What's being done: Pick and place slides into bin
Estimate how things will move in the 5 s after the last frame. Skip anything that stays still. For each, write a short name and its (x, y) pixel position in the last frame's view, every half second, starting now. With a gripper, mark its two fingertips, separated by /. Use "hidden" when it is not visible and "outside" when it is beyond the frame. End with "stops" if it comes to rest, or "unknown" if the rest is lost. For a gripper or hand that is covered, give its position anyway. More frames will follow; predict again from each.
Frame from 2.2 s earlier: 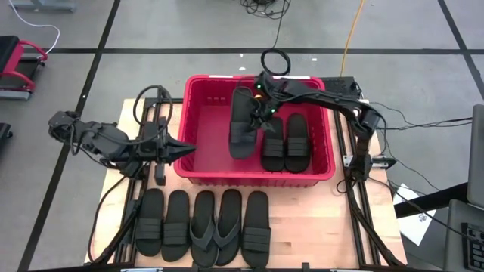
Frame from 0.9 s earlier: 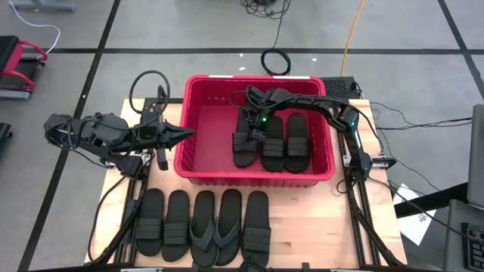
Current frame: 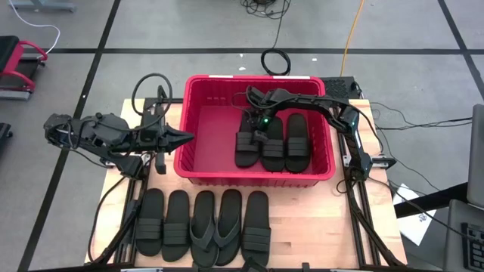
black slide sandal: (256, 229) (256, 229) (256, 229) (256, 229) (256, 229) (256, 229) (256, 229) (256, 229) (257, 230) (256, 227) (240, 175)
robot's left gripper: (194, 136)/(194, 136) (194, 139)/(194, 139) (205, 172)/(205, 172) (234, 187)/(234, 187) (264, 219)/(264, 219) (257, 229)/(256, 234) (257, 221)/(254, 236) (255, 231)/(252, 245) (257, 241)/(256, 241) (254, 246)/(254, 246) (241, 190)/(241, 190)
robot's right gripper: (249, 144)/(249, 140) (245, 128)/(245, 122) (272, 131)/(272, 130) (298, 176)/(298, 176) (319, 184)/(319, 184) stops

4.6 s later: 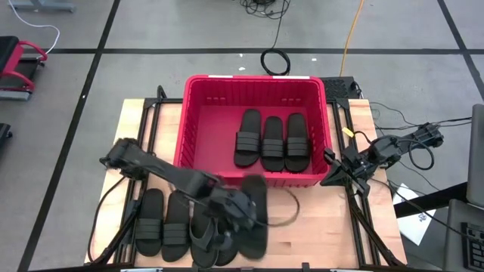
black slide sandal: (253, 217) (237, 165) (208, 162) (208, 138) (208, 114) (220, 129) (220, 131) (221, 133) (223, 135) (223, 139) (222, 141)
robot's left gripper: (249, 233)/(249, 233) (234, 187)/(234, 187) (199, 176)/(199, 176) (181, 138)/(181, 138) (208, 129)/(208, 129) (219, 139)/(219, 139) (220, 139)/(220, 139) (221, 142)/(221, 142) (224, 141)/(223, 141) (224, 139)/(222, 143) (223, 133)/(220, 140)
robot's right gripper: (321, 184)/(321, 184) (319, 180)/(319, 180) (310, 147)/(310, 147) (309, 137)/(309, 137) (308, 135)/(308, 135) (309, 135)/(309, 135) (309, 135)/(309, 135) (308, 135)/(308, 135) stops

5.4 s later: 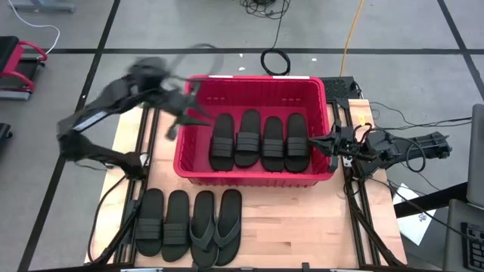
robot's left gripper: (210, 121)/(208, 125) (214, 175)/(214, 175) (194, 164)/(194, 164) (165, 165)/(165, 165) (168, 165)/(168, 165) (172, 168)/(172, 168) (173, 165)/(172, 166) stops
robot's right gripper: (307, 139)/(307, 139) (306, 148)/(306, 148) (301, 151)/(301, 151) (273, 145)/(273, 145) (252, 198)/(251, 196) (247, 228)/(240, 217) (236, 238)/(228, 227) (234, 224)/(228, 214) (234, 236)/(227, 225) (232, 237)/(226, 227) (234, 237)/(233, 236)

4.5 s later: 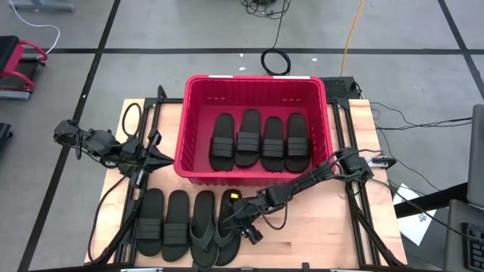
black flip-flop with grey strap: (228, 227) (235, 226) (245, 231) (259, 231) (277, 183) (297, 125) (300, 131) (302, 141) stops
robot's left gripper: (174, 162)/(173, 163) (174, 162)/(173, 164) (174, 162)/(173, 164) (174, 162)/(173, 164) (175, 160)/(174, 161) (175, 140)/(175, 141) (175, 133)/(176, 135) (175, 131)/(175, 132) (175, 131)/(175, 132) (175, 134)/(176, 136) (170, 143)/(170, 144)
robot's right gripper: (232, 237)/(226, 227) (234, 237)/(233, 236) (242, 238)/(242, 238) (262, 256)/(262, 256) (271, 170)/(271, 170) (301, 134)/(301, 134) (302, 139)/(302, 139) (305, 148)/(305, 148) (305, 148)/(304, 146) (293, 119)/(292, 114) (298, 130)/(298, 130)

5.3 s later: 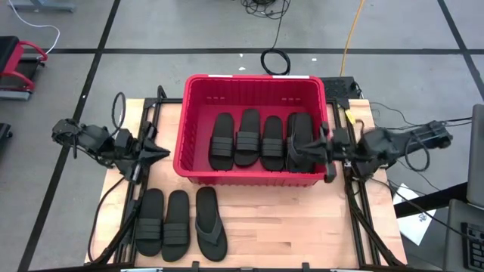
robot's left gripper: (170, 155)/(170, 157) (182, 208)/(181, 209) (193, 230)/(192, 232) (200, 218)/(192, 233) (201, 218)/(192, 233) (215, 217)/(214, 230) (220, 223)/(226, 233) (216, 220)/(227, 225) (211, 223)/(223, 228) (216, 222)/(227, 228) (224, 232)/(225, 233)
robot's right gripper: (296, 147)/(296, 147) (312, 142)/(312, 142) (326, 146)/(326, 146) (328, 152)/(328, 152) (327, 148)/(327, 148) (328, 148)/(328, 148) (335, 147)/(335, 147) (343, 140)/(343, 140) (340, 147)/(340, 147) stops

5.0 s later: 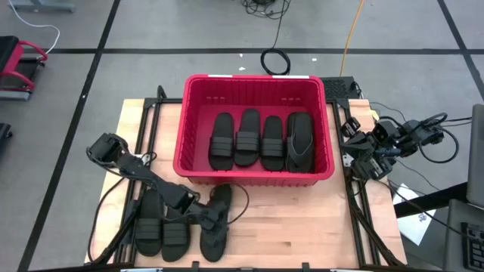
black flip-flop with grey strap: (216, 223) (223, 196) (235, 171) (252, 148) (269, 125) (273, 130) (273, 136) stops
robot's left gripper: (224, 232)/(225, 233) (226, 254)/(226, 254) (249, 133)/(249, 133) (280, 133)/(280, 133) (277, 131)/(277, 131) (282, 135)/(282, 135) (281, 139)/(281, 139) (285, 139)/(285, 139) (286, 140)/(286, 140) (285, 140)/(286, 140) (284, 138)/(288, 144)
robot's right gripper: (341, 146)/(341, 146) (342, 146)/(342, 146) (331, 153)/(331, 153) (327, 146)/(327, 146) (326, 140)/(326, 140) stops

